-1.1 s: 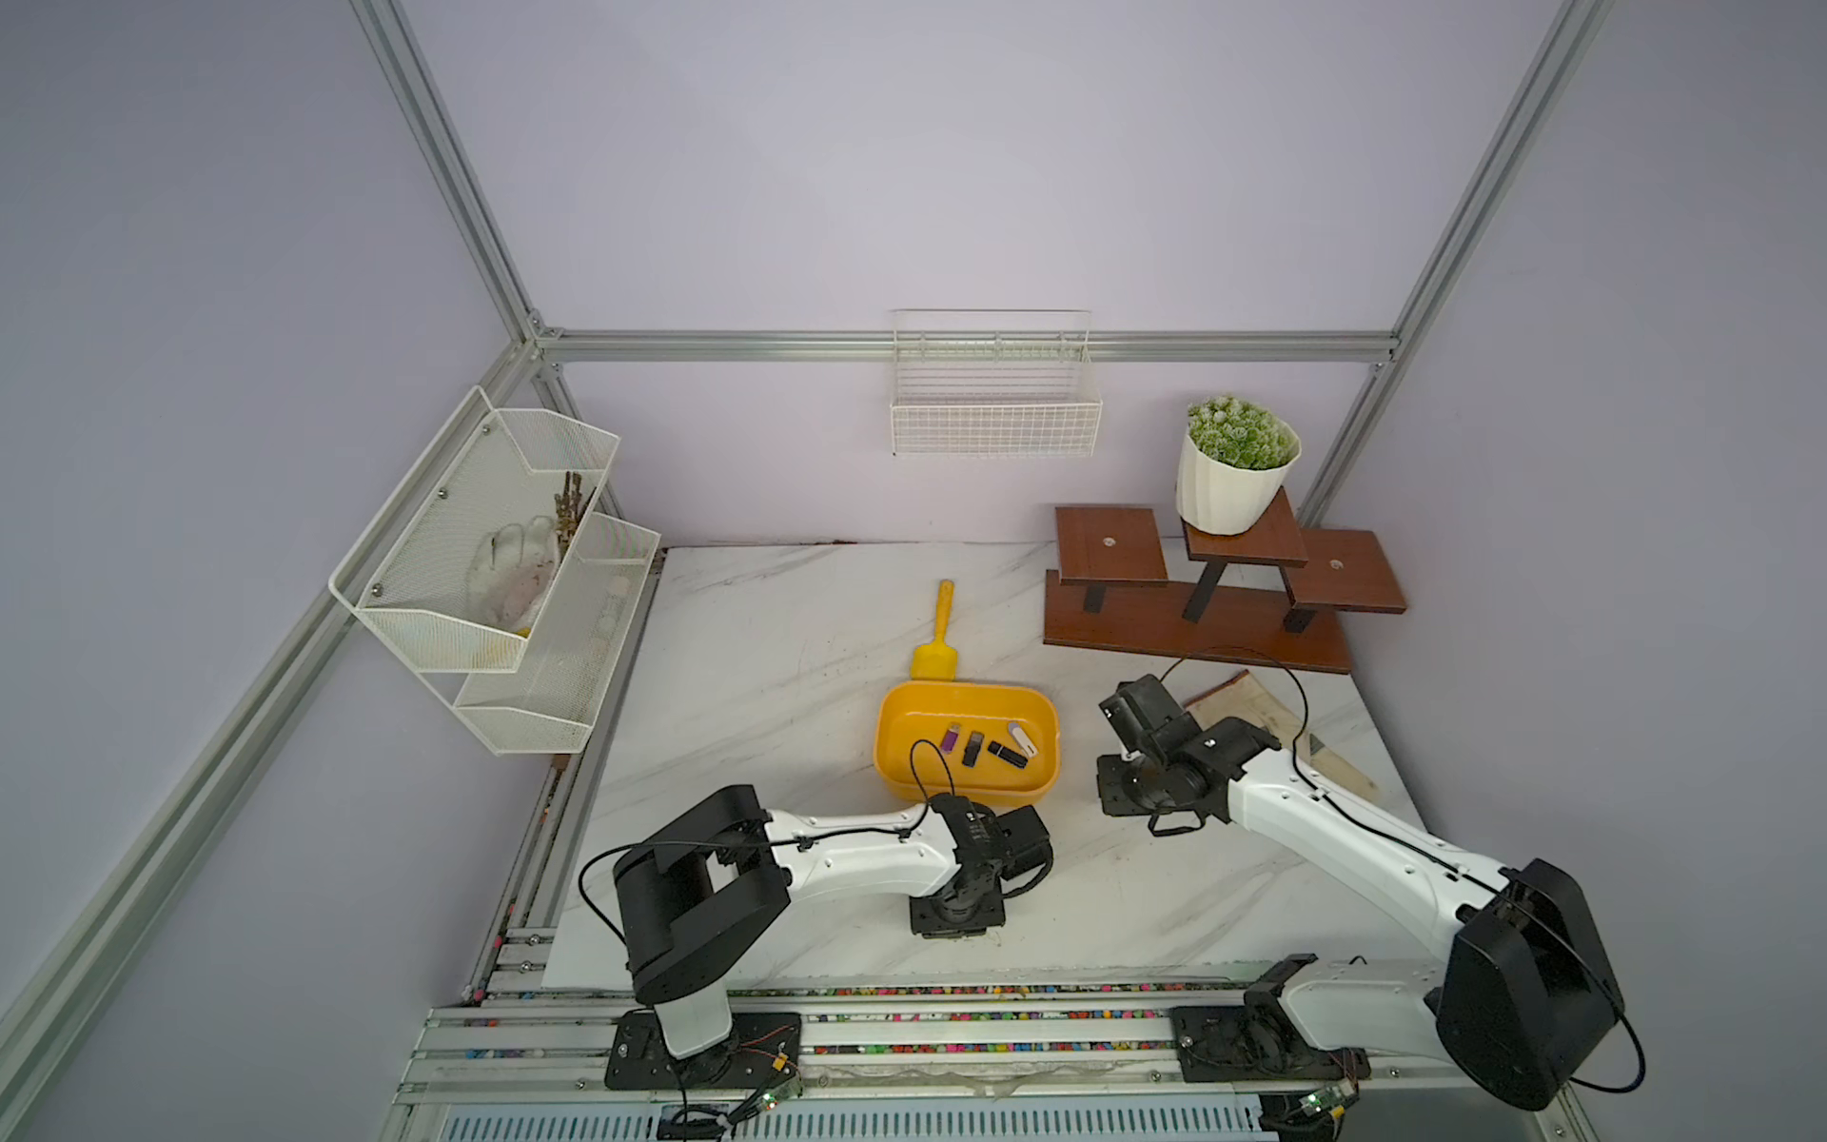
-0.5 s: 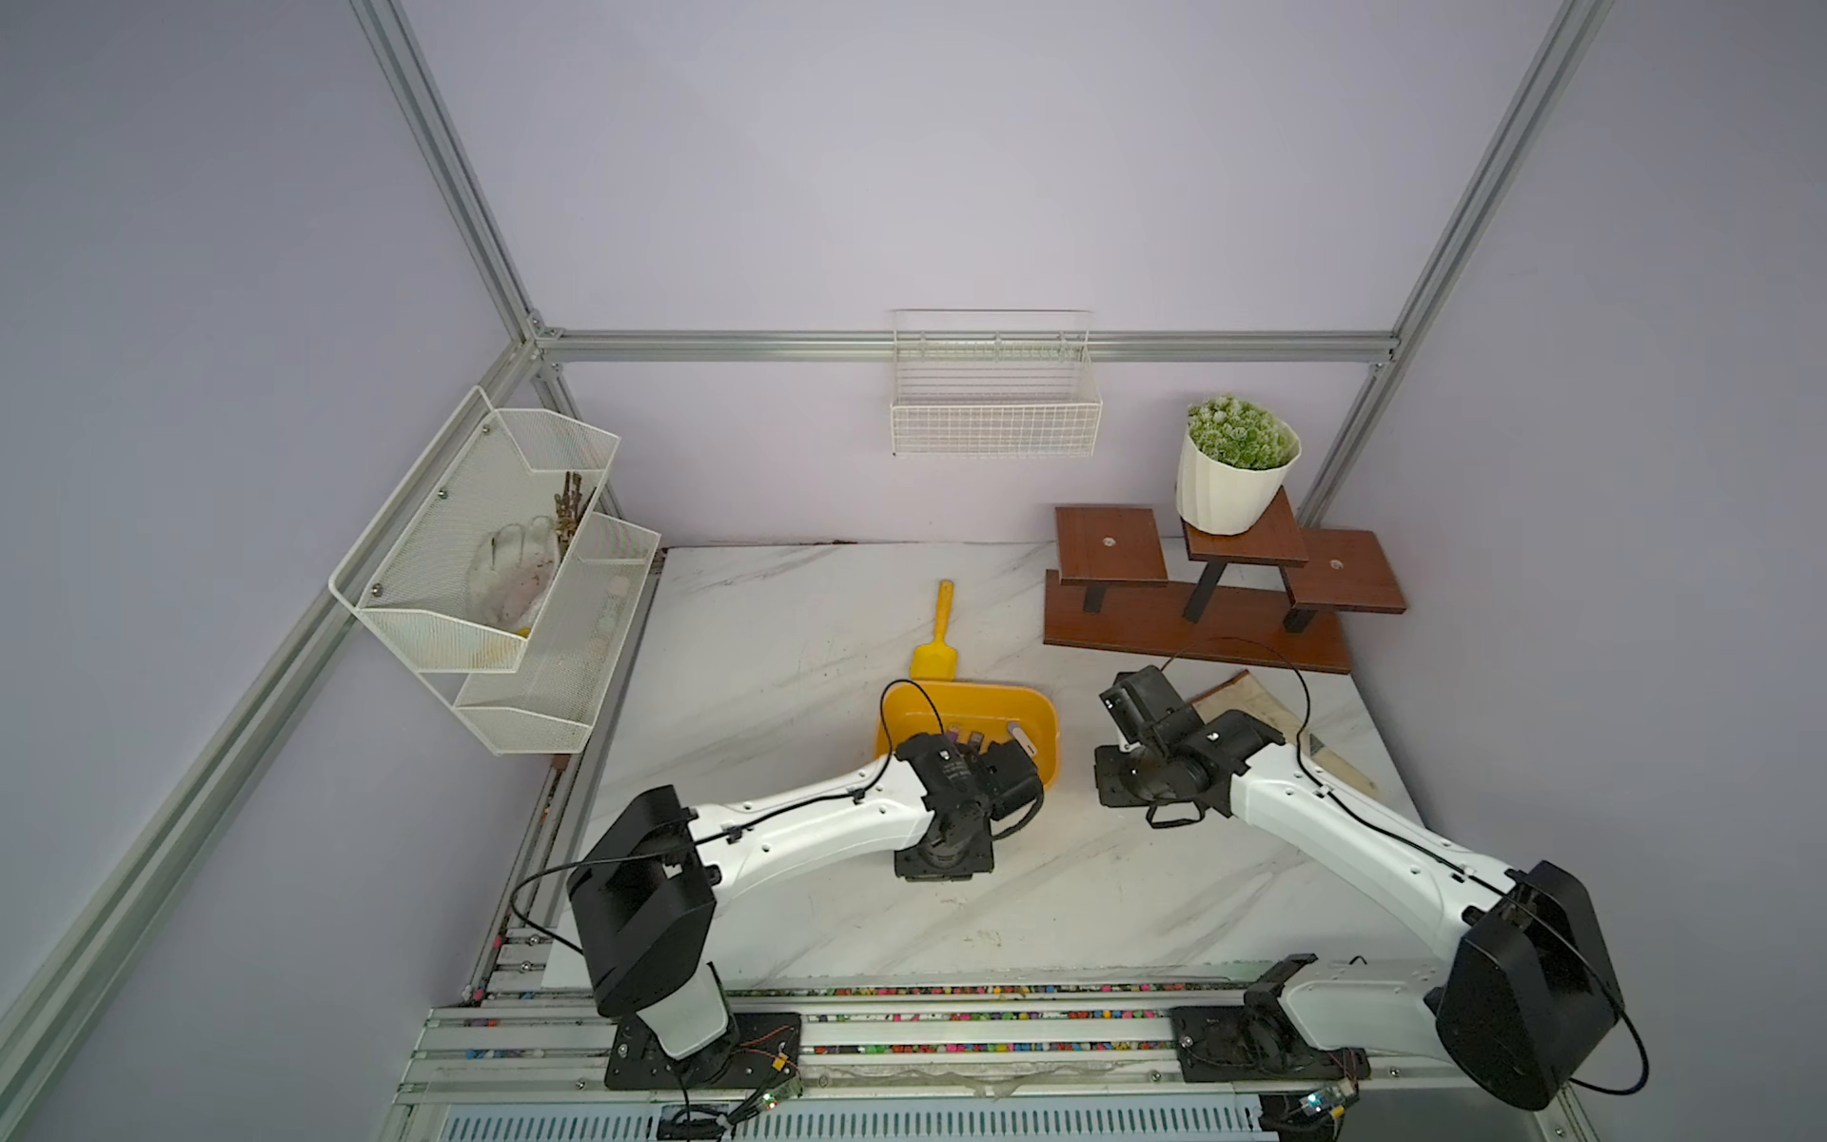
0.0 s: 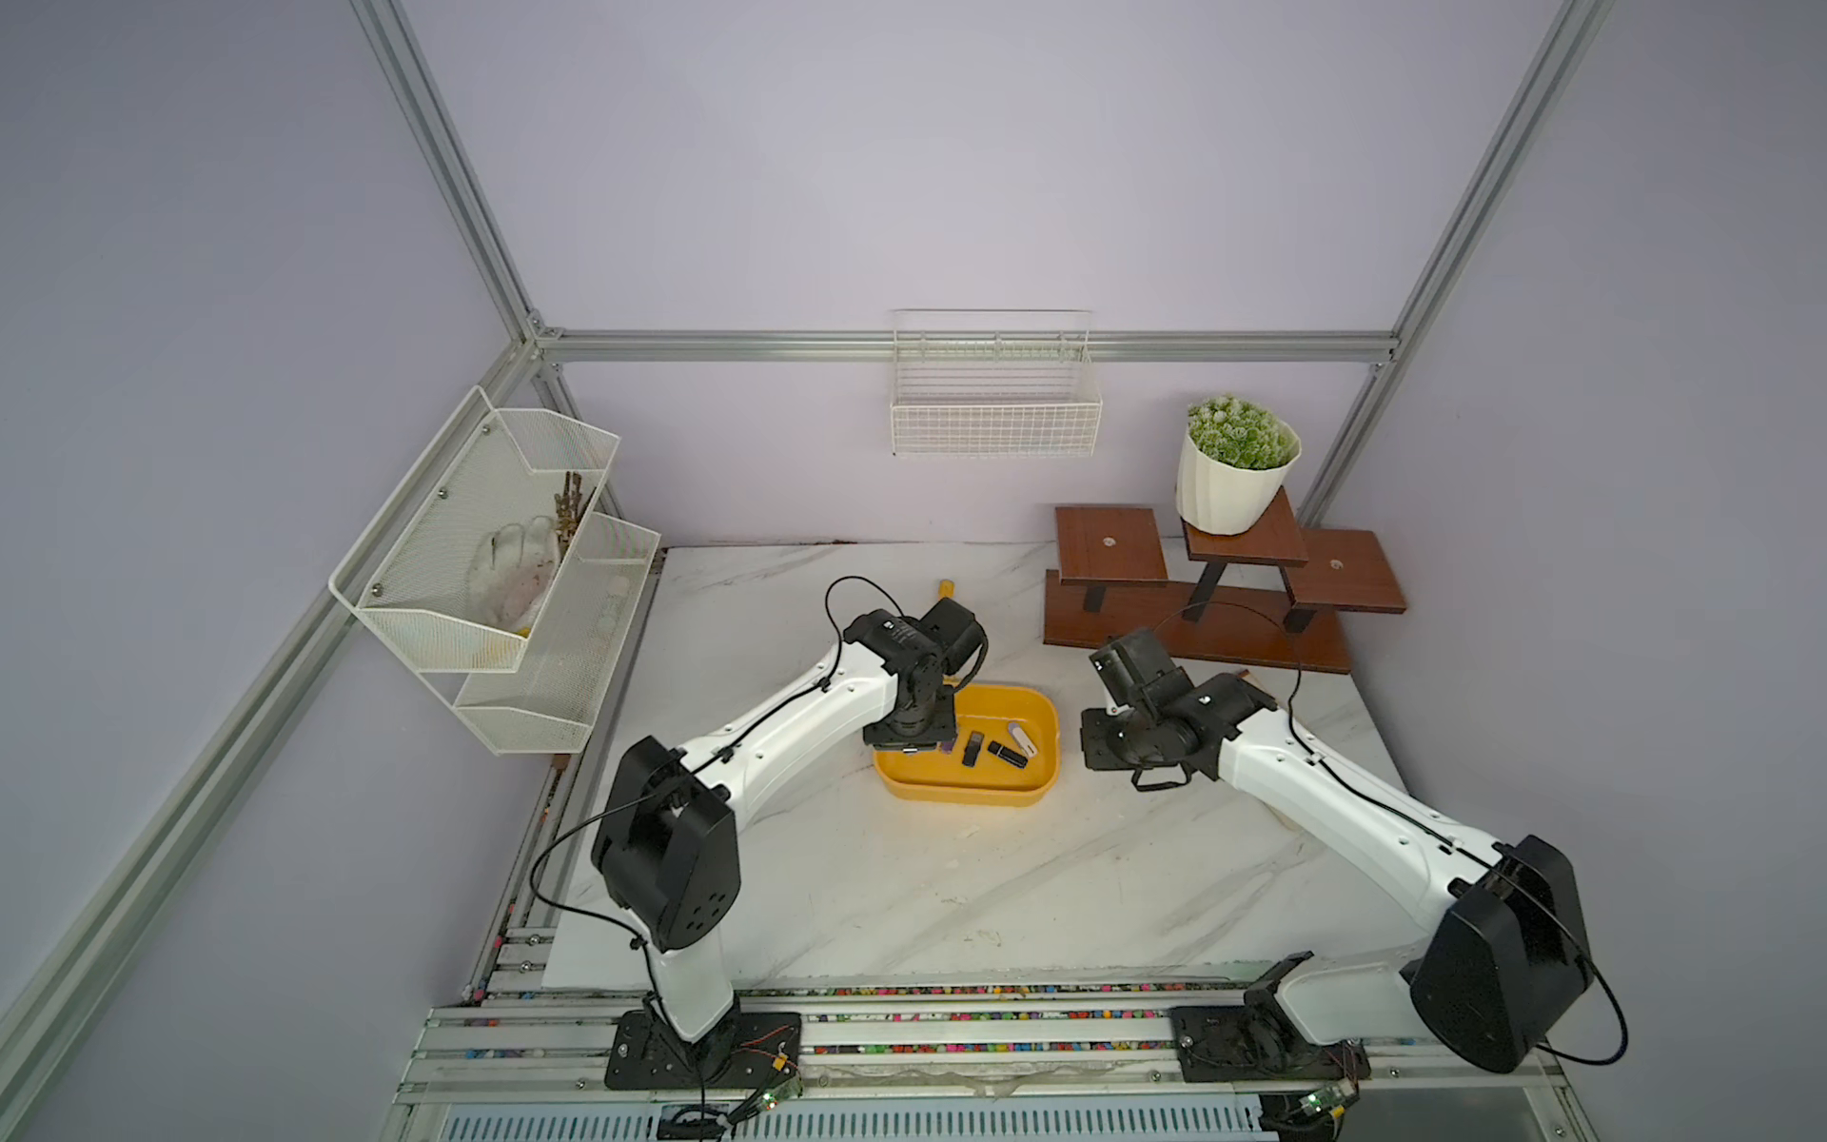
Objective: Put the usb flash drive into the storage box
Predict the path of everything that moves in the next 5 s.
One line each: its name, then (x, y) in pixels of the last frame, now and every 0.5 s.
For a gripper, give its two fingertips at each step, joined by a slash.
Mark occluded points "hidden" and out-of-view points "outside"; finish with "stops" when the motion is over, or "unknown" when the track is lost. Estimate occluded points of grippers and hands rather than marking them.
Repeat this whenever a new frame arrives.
robot's left gripper: (908, 740)/(920, 739) (923, 737)/(933, 739) (928, 751)/(937, 752) (919, 750)/(938, 753) (915, 709)/(943, 712) (792, 671)/(837, 669) (740, 716)/(802, 710) (730, 726)/(798, 717) (729, 734)/(800, 724) (726, 733)/(801, 721) (713, 719)/(790, 704)
robot's right gripper: (1091, 745)/(1104, 745) (1087, 734)/(1099, 734) (1088, 736)/(1100, 736) (1089, 738)/(1101, 738) (1081, 741)/(1093, 741) (993, 743)/(1003, 741) (903, 748)/(914, 746) (901, 742)/(911, 740) (902, 744)/(912, 742) (892, 746)/(916, 741) (899, 698)/(942, 688)

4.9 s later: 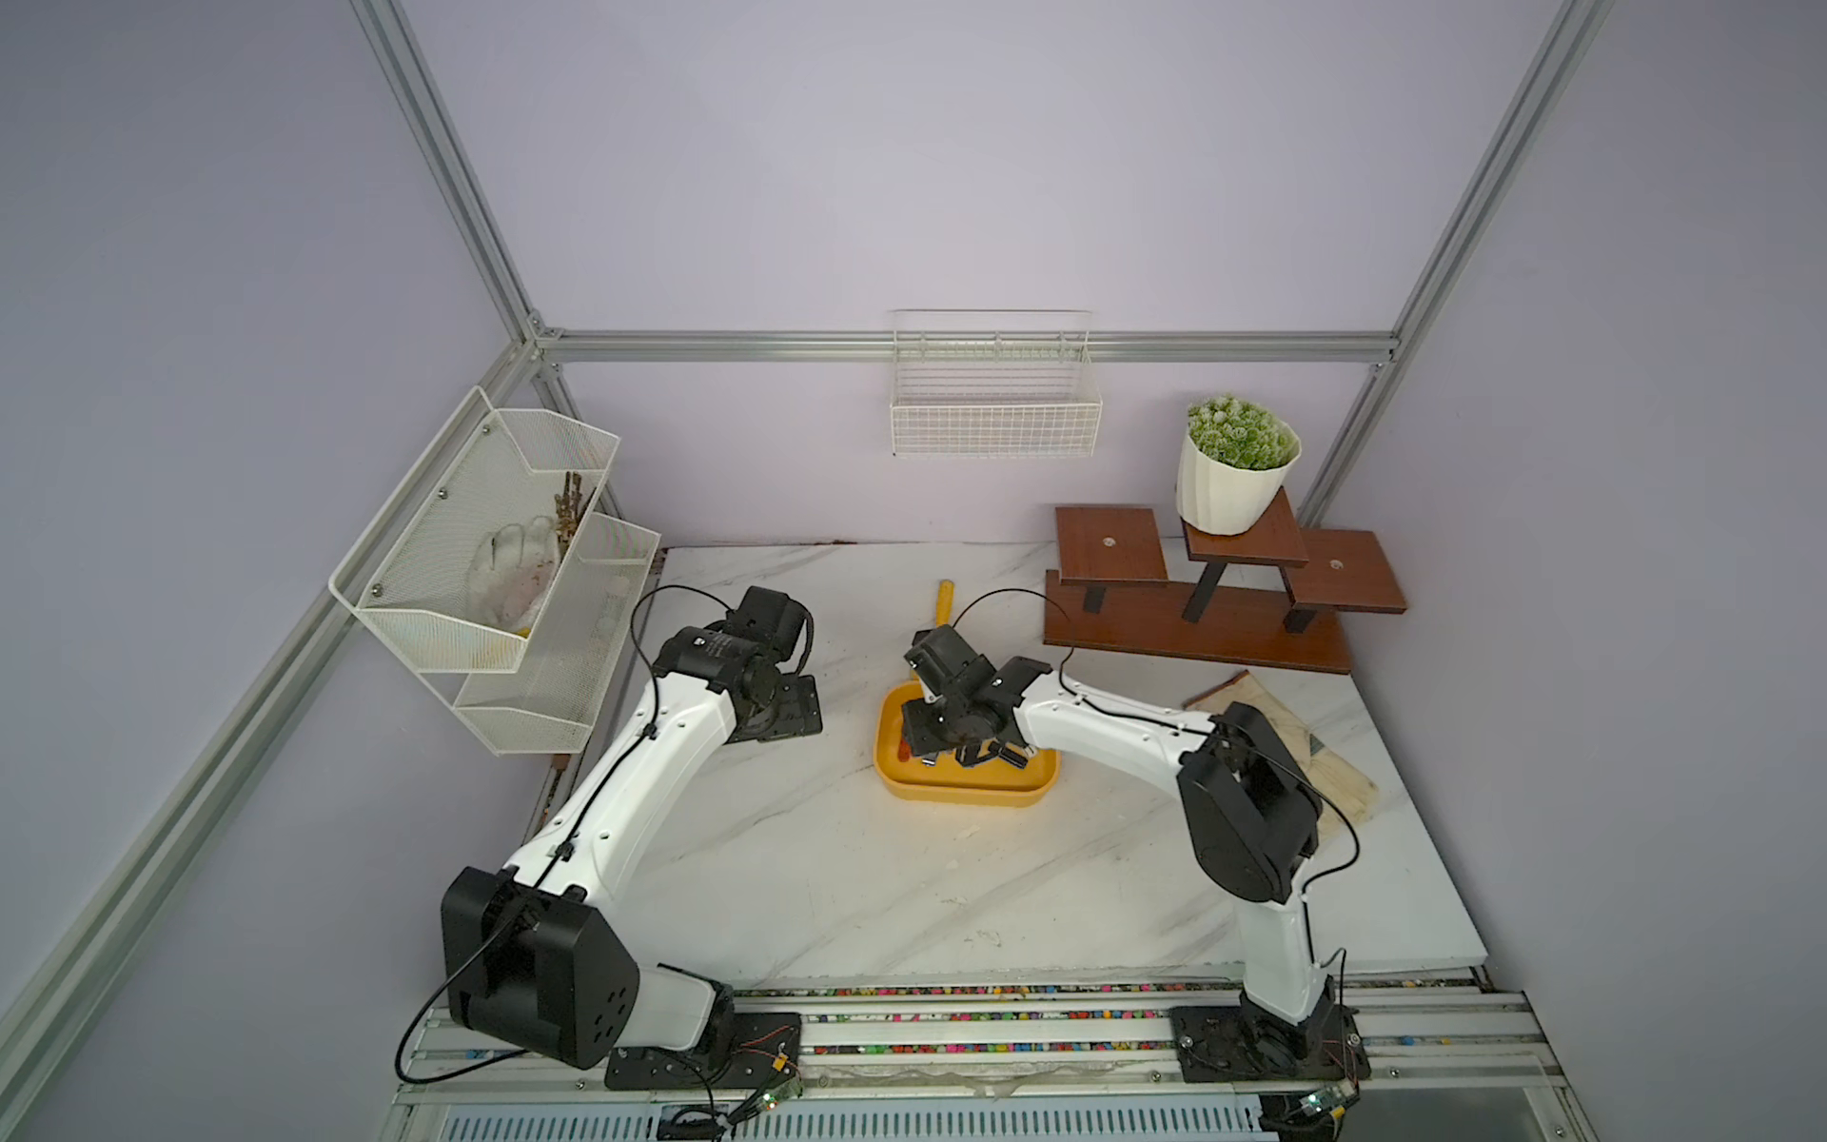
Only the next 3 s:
robot's left gripper: (721, 731)/(798, 718) (713, 680)/(786, 669) (705, 704)/(778, 701) (681, 731)/(755, 720) (698, 706)/(770, 700) stops
robot's right gripper: (901, 734)/(930, 728) (1024, 615)/(1097, 609) (1165, 662)/(1242, 678) (1211, 688)/(1288, 716) (1186, 698)/(1260, 716) (1171, 673)/(1243, 683) (1169, 677)/(1241, 686)

